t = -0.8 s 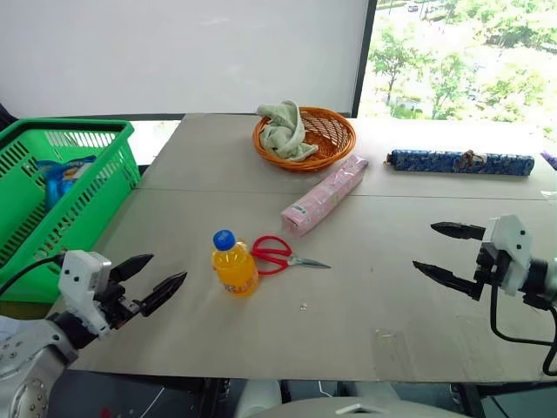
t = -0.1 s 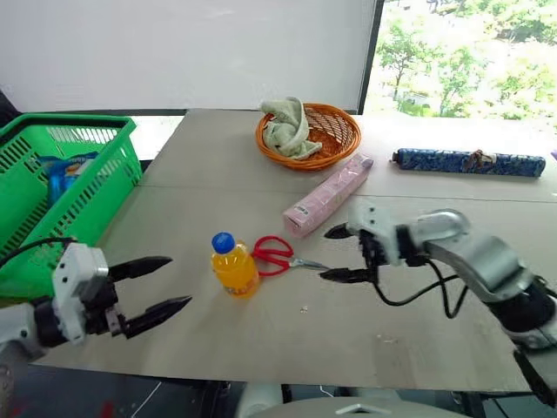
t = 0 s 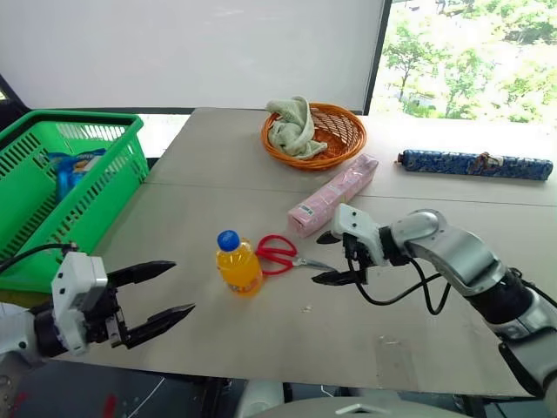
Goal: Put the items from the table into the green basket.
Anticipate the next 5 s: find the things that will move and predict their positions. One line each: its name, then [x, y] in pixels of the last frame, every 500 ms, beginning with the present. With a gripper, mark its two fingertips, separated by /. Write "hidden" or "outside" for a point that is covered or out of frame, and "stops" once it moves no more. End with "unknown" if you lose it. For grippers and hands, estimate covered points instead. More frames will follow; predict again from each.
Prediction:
red-handled scissors: [286, 256] [287, 254] [288, 253] [305, 248] [350, 231] [412, 209] [451, 207] [458, 212] [458, 213] [458, 212] hidden
pink plastic package: [333, 195] [333, 196] [333, 197] [343, 193] [368, 178] [381, 166] [378, 166] [375, 167] stops
left gripper: [177, 264]/[195, 306] [178, 278]/[195, 325] [188, 300]/[206, 351] [197, 293]/[218, 341] [222, 272]/[245, 322] [251, 260]/[275, 314] [262, 250]/[287, 306] [211, 235]/[240, 271] [192, 258]/[217, 284] [222, 262]/[247, 285] outside
right gripper: [316, 241]/[312, 279] [308, 252]/[304, 269] [304, 258]/[302, 264] [322, 255]/[321, 261] [367, 243]/[365, 248] [424, 226]/[422, 231] [456, 221]/[451, 228] [436, 219]/[422, 241] [392, 229]/[379, 270] [384, 236]/[372, 278] [347, 200]/[332, 245]

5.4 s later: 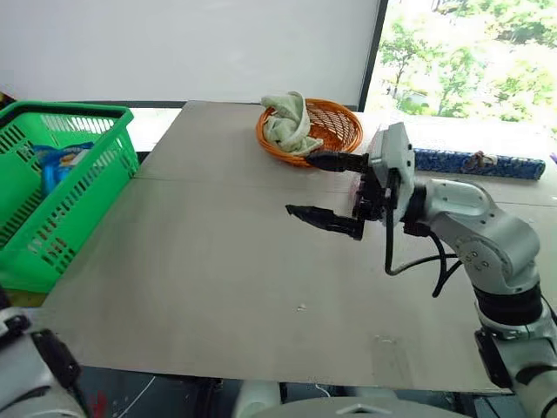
red-handled scissors: hidden hidden [455, 211] [461, 213] [466, 215] [466, 214] [456, 210] [446, 207] hidden hidden hidden
orange drink bottle: hidden [3, 235] [2, 245] [4, 241] [5, 237] [5, 240] [4, 244] hidden hidden hidden [12, 224]
pink plastic package: [372, 165] hidden [372, 165] [380, 166] [384, 167] [383, 178] [367, 179] [309, 164] hidden hidden [9, 207]
orange wicker basket: [310, 132] [319, 135] [312, 134] [315, 134] [319, 134] [313, 136] [290, 141] [277, 142] [286, 141] [300, 142] [312, 142]
pale green towel: [289, 125] [299, 127] [291, 126] [295, 126] [299, 126] [295, 127] [279, 128] [271, 126] [279, 126] [292, 127] [303, 128]
left gripper: outside [38, 103]/[21, 157] [195, 175]/[214, 203] [241, 203]/[269, 228] [245, 210]/[275, 237] [246, 207]/[275, 232] [264, 198]/[287, 211] [291, 178]/[308, 179] outside outside outside
right gripper: [304, 159]/[285, 207] [316, 155]/[293, 190] [360, 168]/[333, 181] [389, 173]/[357, 177] [396, 176]/[368, 178] [393, 190]/[382, 194] [387, 201]/[382, 208] [353, 200]/[341, 208] [329, 193]/[316, 213] [310, 173]/[299, 213] [300, 159]/[291, 213]

